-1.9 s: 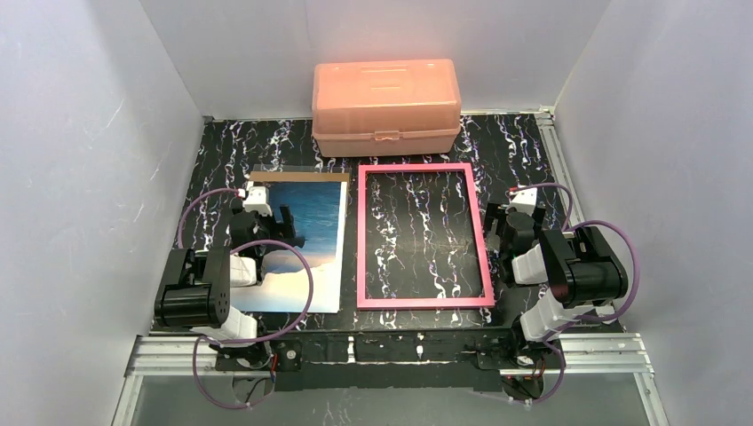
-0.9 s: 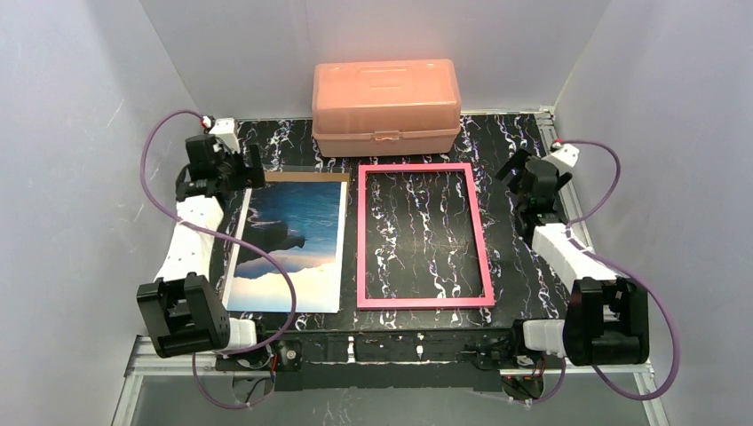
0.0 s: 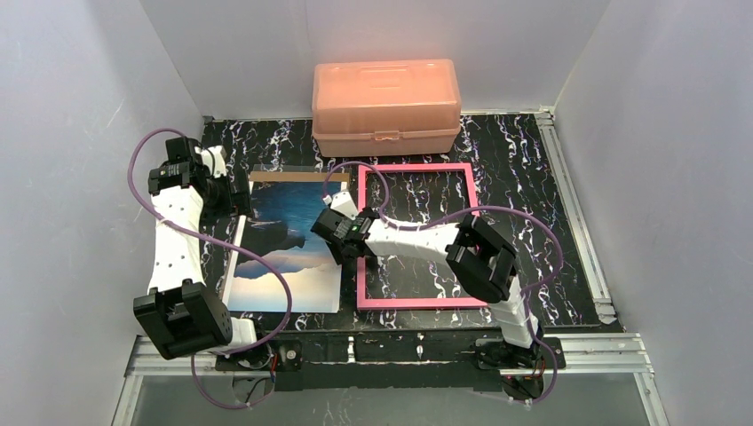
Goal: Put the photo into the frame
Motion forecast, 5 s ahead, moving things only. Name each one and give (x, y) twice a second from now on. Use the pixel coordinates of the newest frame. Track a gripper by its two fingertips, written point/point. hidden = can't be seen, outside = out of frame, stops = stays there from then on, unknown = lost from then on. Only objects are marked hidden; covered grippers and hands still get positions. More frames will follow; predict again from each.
pink wooden picture frame: (421, 235) (420, 235) (405, 230) (372, 217) (310, 189) (272, 172) (282, 173) (308, 180) (323, 192) (392, 231) (409, 240)
robot's left gripper: (220, 224)/(254, 214) (220, 226)/(254, 216) (224, 229)/(258, 220) (236, 232)/(268, 224) (269, 217)/(291, 209) (283, 219)/(299, 209) (287, 217)/(291, 215) (278, 221)/(282, 219) (269, 223)/(274, 222) (281, 238)/(295, 237) (277, 235)/(297, 234)
robot's right gripper: (348, 251)/(377, 238) (348, 251)/(367, 244) (352, 248)/(356, 247) (330, 233)/(336, 232) (285, 193)/(290, 194) (263, 167)/(265, 170) (269, 171)/(270, 174) (344, 160)/(349, 166) (362, 186)/(369, 190) (414, 221)/(421, 224) (435, 228)/(444, 231)

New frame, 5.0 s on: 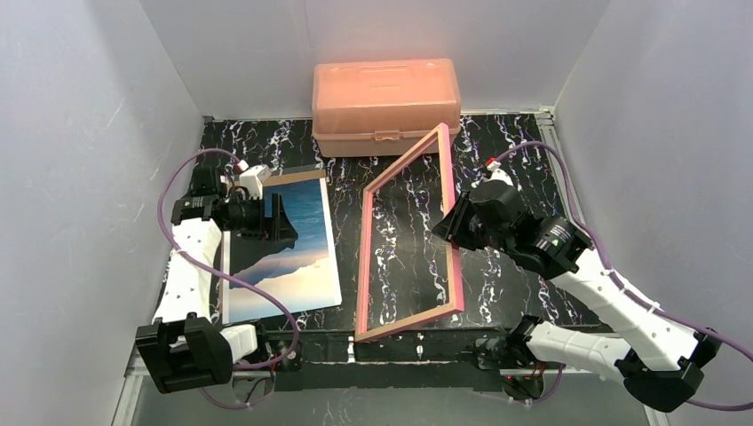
robot's left gripper: (277, 235)/(297, 234) (263, 233)/(287, 232) (259, 235)/(284, 235) (252, 238)/(277, 236) (242, 237)/(267, 234) (227, 241)/(252, 236) (205, 253)/(234, 245) (207, 260)/(236, 253) (211, 243)/(235, 239) (204, 239)/(220, 238) (207, 238)/(222, 238)
robot's right gripper: (435, 228)/(444, 231) (449, 229)/(459, 232) (469, 247)/(479, 248) (470, 250)/(480, 249) (465, 246)/(491, 242) (400, 224)/(432, 220) (343, 247)/(367, 240) (356, 251)/(372, 246) (325, 223)/(354, 216) (315, 224)/(344, 221) (303, 249)/(330, 247)

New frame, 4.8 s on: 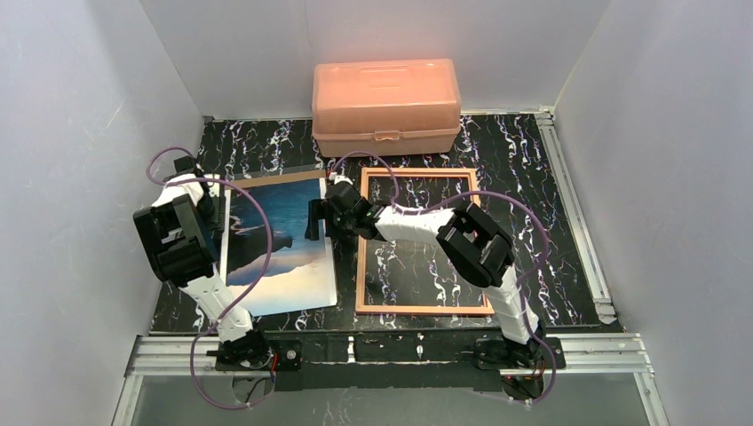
robot's left gripper: (203, 239)/(218, 238) (215, 238)/(228, 238) (217, 228)/(231, 227) (227, 236)/(240, 235) (231, 235)/(241, 235) stops
robot's right gripper: (307, 236)/(335, 234) (308, 264)/(336, 259) (328, 195)/(357, 192) (329, 195)/(357, 192) (327, 189)/(354, 187) (325, 193)/(350, 191) (320, 190)/(343, 188) (304, 184)/(317, 186) (306, 170)/(316, 174) (305, 159)/(311, 162) (297, 149)/(300, 151)

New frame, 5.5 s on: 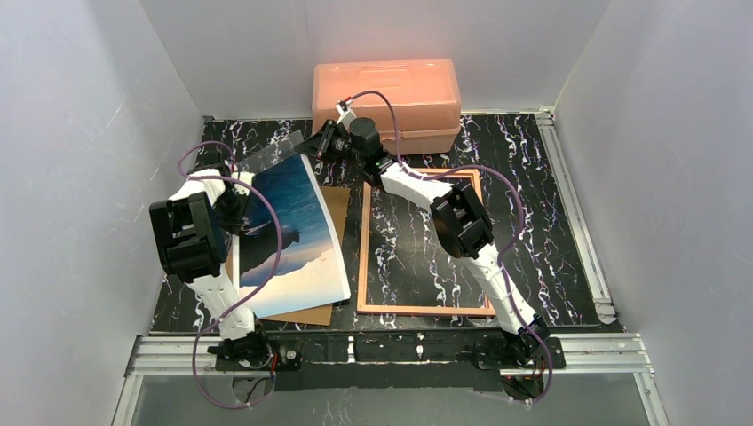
pink wooden picture frame: (424, 240) (424, 240) (424, 240) (424, 240) (424, 240) (424, 240) (424, 240) (430, 241) (437, 242) stops
blue landscape photo: (288, 239) (290, 240) (292, 251) (293, 262) (291, 259) (293, 263) stops
clear plastic sheet: (285, 219) (287, 219) (290, 229) (293, 240) (291, 237) (293, 243) stops
robot's left gripper: (236, 234)/(238, 235) (230, 230)/(241, 229) (241, 253)/(250, 253) (240, 253)/(246, 254) (240, 253)/(245, 254) (241, 247)/(247, 248) (241, 245)/(246, 246) (237, 238)/(242, 239) (238, 238)/(243, 239) (235, 230)/(239, 230) (239, 231)/(243, 231)
robot's right gripper: (296, 147)/(296, 147) (310, 149)/(310, 149) (320, 162)/(322, 162) (320, 170)/(328, 172) (321, 164)/(322, 164) (336, 151)/(338, 151) (334, 150)/(350, 151) (329, 195)/(352, 195) (351, 197)/(374, 199) (344, 191)/(369, 194) (334, 187)/(357, 194)

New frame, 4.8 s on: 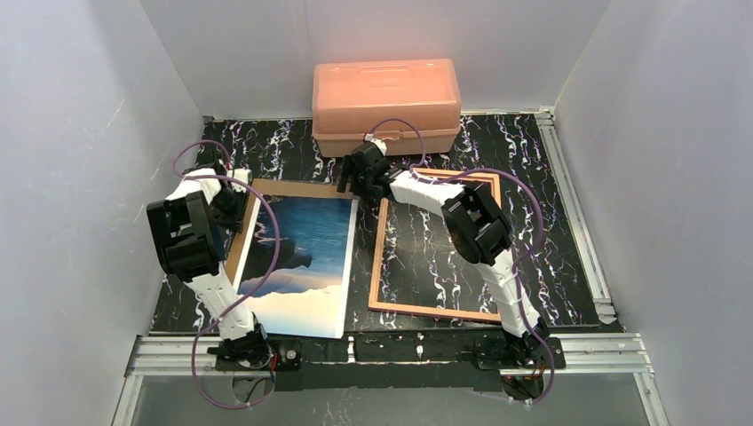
blue landscape photo: (296, 265) (294, 264) (292, 262) (289, 255) (288, 252) (294, 252) (300, 246) (300, 248) (288, 258) (283, 265) (281, 265)
clear plastic sheet: (296, 246) (295, 245) (293, 243) (290, 235) (290, 230) (295, 229) (305, 222) (321, 213) (350, 199) (375, 179) (364, 182)
robot's left gripper: (239, 231)/(243, 231) (239, 231)/(244, 232) (240, 231)/(244, 232) (240, 231)/(243, 232) (240, 231)/(243, 232) (240, 231)/(243, 232) (244, 239)/(252, 240) (244, 240)/(252, 241) (247, 241)/(255, 242) (247, 205)/(274, 205) (285, 186)/(298, 190)
robot's right gripper: (339, 188)/(364, 193) (333, 185)/(352, 196) (327, 173)/(344, 184) (307, 170)/(317, 178) (305, 159)/(311, 163) (318, 163)/(319, 163) (324, 145)/(325, 145) (339, 134)/(339, 134) (372, 104)/(373, 104) (396, 90)/(396, 90) (394, 89)/(394, 89)

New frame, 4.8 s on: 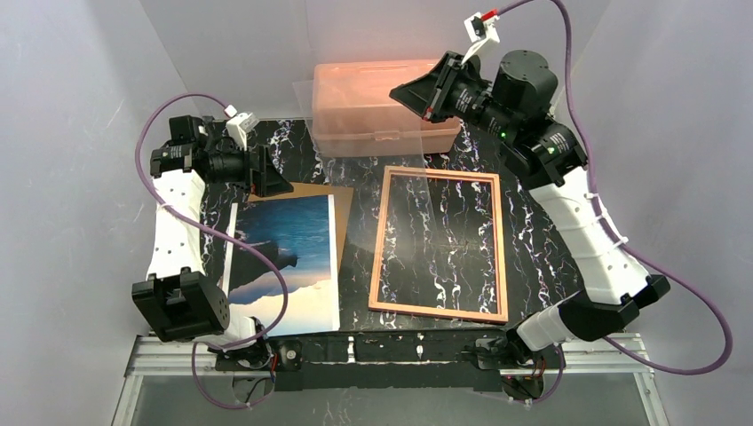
clear plastic sheet: (367, 179) (357, 188) (356, 178) (363, 157) (360, 164) (360, 175) (362, 187) (352, 199) (336, 216) (318, 232) (309, 238)
robot's left gripper: (274, 182)/(293, 186) (295, 184)/(298, 193) (299, 190)/(299, 199) (297, 192)/(300, 202) (299, 192)/(300, 201) (299, 197)/(299, 197) (296, 195)/(296, 195) (292, 195)/(292, 195) (276, 195)/(276, 195) (283, 214)/(283, 214) (272, 218)/(272, 218)
robot's right gripper: (393, 90)/(393, 90) (392, 95)/(392, 95) (398, 87)/(398, 87) (411, 74)/(411, 75) (410, 74)/(410, 74) (417, 79)/(417, 79) (414, 121)/(418, 131) (402, 149)/(407, 161) (392, 177)/(399, 192) (373, 206)/(380, 221) (371, 208)/(378, 226)

